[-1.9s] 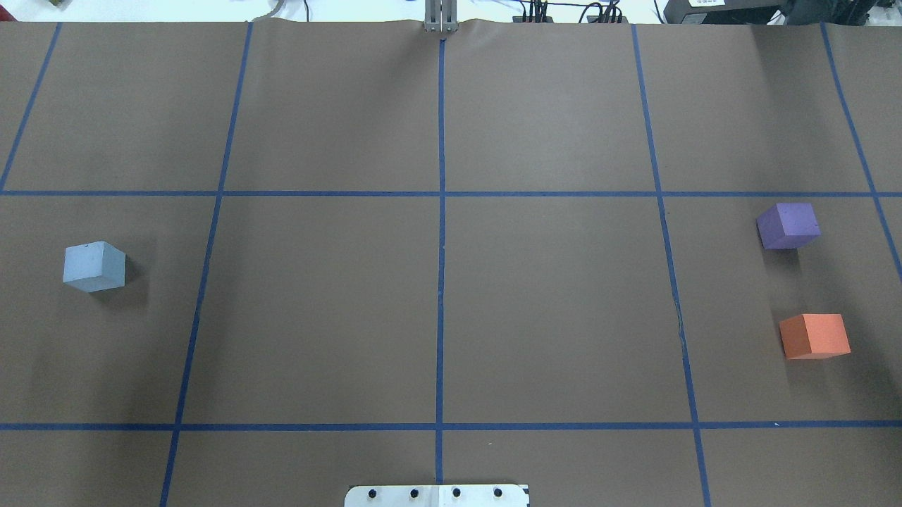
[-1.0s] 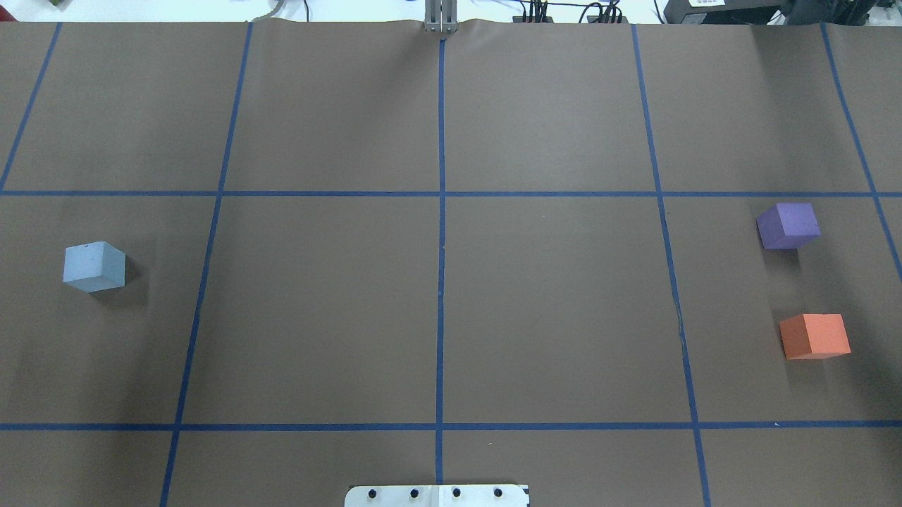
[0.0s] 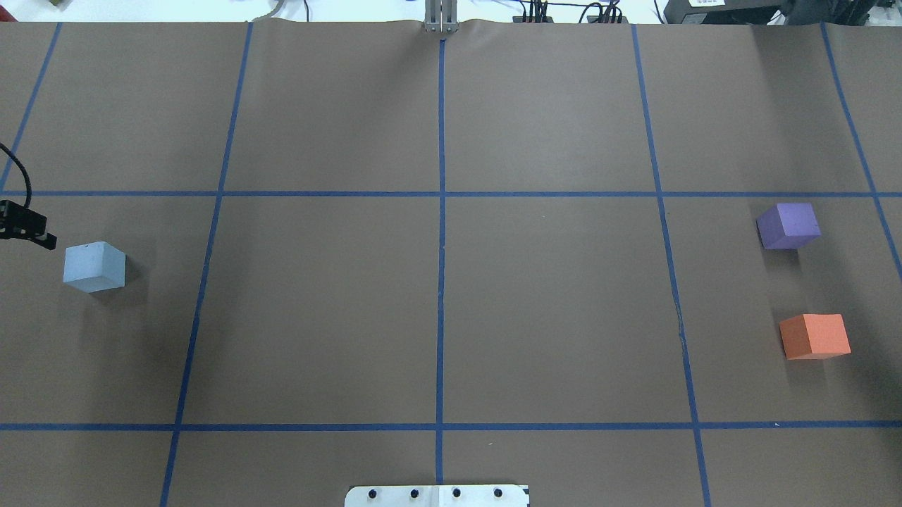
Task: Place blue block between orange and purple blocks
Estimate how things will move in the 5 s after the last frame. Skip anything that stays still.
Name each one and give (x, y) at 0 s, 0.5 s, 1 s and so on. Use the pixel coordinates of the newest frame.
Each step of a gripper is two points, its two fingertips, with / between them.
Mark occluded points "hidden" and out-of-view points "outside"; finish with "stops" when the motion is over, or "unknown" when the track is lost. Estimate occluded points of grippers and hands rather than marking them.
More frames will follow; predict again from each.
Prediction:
light blue block: (94, 266) (94, 267) (94, 267) (108, 261) (136, 250) (247, 239) (398, 270) (501, 294) (540, 306) (548, 313) (548, 314)
robot's left gripper: outside/(50, 246) (48, 270)/(102, 254) (73, 279)/(126, 265) (82, 285)/(131, 273) (124, 264)/(158, 257) (235, 245)/(267, 237) (387, 286)/(422, 277) (504, 304)/(539, 299) (529, 320)/(564, 318) (528, 325)/(572, 324) (505, 303)/(565, 299)
robot's right gripper: outside outside outside outside outside outside outside outside (894, 231)/outside (882, 233)/outside (821, 222)/(863, 217)

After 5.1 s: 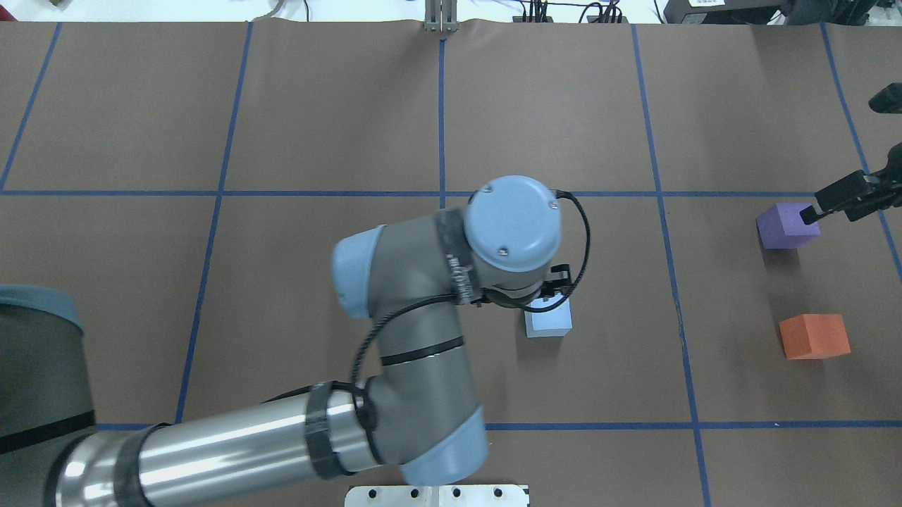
light blue block: (548, 314) (548, 314) (548, 314) (548, 314) (548, 314) (548, 314) (549, 313) (550, 313) (621, 279) (752, 261) (807, 269)
robot's left gripper: (479, 300)/(539, 296) (322, 282)/(383, 277) (289, 264)/(351, 257) stops
robot's right gripper: (802, 219)/(845, 215) (667, 225)/(715, 230) (568, 269)/(617, 276) (547, 300)/(597, 304) (535, 307)/(585, 310) (527, 318)/(578, 320) (525, 313)/(575, 314) (526, 309)/(571, 310) (591, 271)/(625, 272) (741, 250)/(776, 250) (785, 267)/(822, 268)

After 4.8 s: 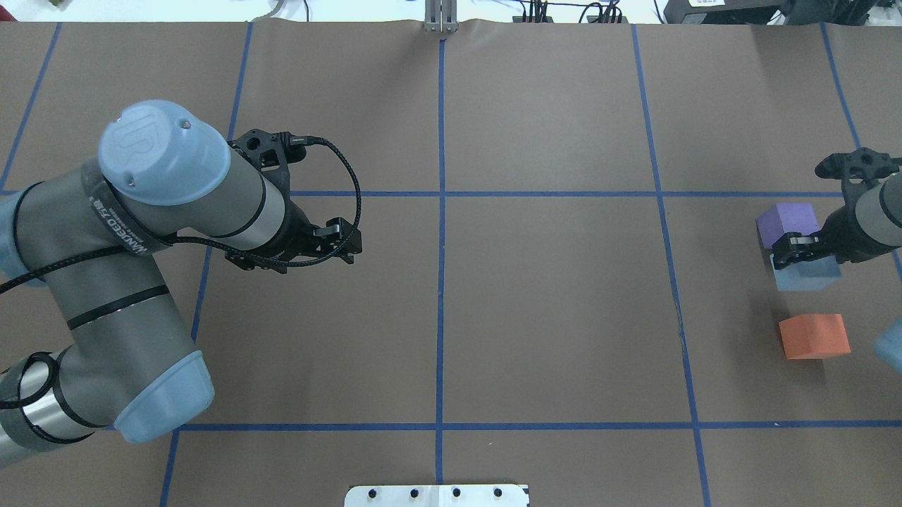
robot's left gripper: (288, 267)/(349, 258) (290, 268)/(351, 260) (291, 269)/(352, 260) (292, 270)/(353, 261) (292, 270)/(353, 261) (293, 270)/(354, 261) (294, 269)/(355, 260) (286, 258)/(347, 250) (174, 214)/(235, 220) outside/(21, 189) outside
robot's right gripper: (777, 262)/(814, 262) (789, 272)/(826, 272) (786, 271)/(822, 272) (779, 269)/(815, 270) (776, 273)/(812, 273) (772, 273)/(815, 272) (771, 269)/(825, 267) (807, 236)/(862, 236) (888, 199)/outside outside outside

